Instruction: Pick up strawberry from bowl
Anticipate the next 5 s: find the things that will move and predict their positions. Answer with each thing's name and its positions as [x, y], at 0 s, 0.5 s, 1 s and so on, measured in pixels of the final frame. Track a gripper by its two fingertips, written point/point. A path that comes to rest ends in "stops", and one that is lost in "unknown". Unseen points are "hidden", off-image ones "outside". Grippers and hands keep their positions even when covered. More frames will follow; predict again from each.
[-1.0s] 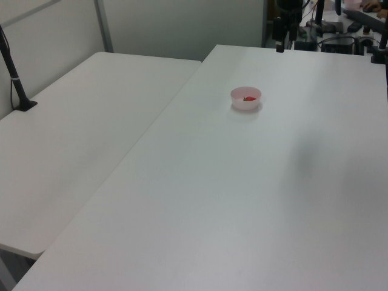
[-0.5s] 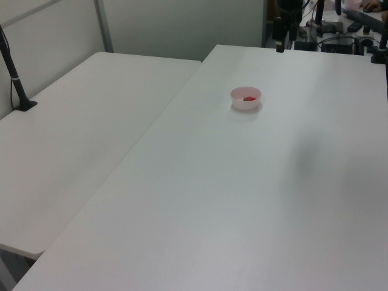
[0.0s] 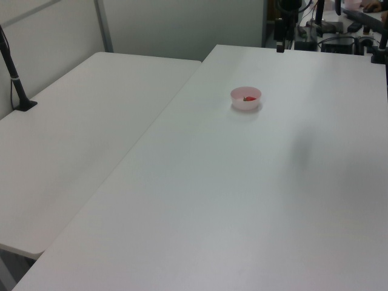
red strawberry: [250, 100] [250, 100] [250, 100] [250, 100] [250, 100] [249, 99] [247, 98] [241, 100] [237, 104] stops
gripper: [289, 41]/[280, 52] [271, 56]/[262, 67] [259, 70]/[249, 80] [258, 80]/[257, 92] [253, 85]/[252, 96] [252, 87]/[252, 98] [252, 92]/[252, 102] [250, 88]/[250, 97] [249, 87]/[249, 96] [247, 88]/[246, 97] [246, 91]/[241, 99]

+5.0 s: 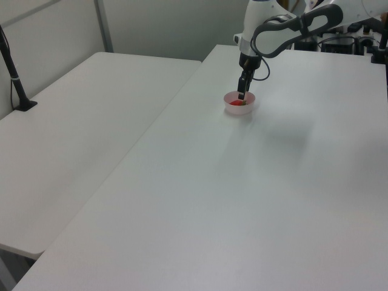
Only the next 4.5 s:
red strawberry: [237, 104] [237, 104] [237, 104] [237, 103] [234, 100] [241, 89] [262, 78] [273, 81] stops
gripper: [246, 91]/[241, 99] [245, 93]/[239, 101] [244, 97]/[236, 104] [242, 101]/[236, 107] [239, 98]/[234, 103] [245, 85]/[241, 90] [268, 72]/[266, 77] [278, 77]/[276, 82] [282, 72]/[278, 81] [276, 57]/[270, 67]

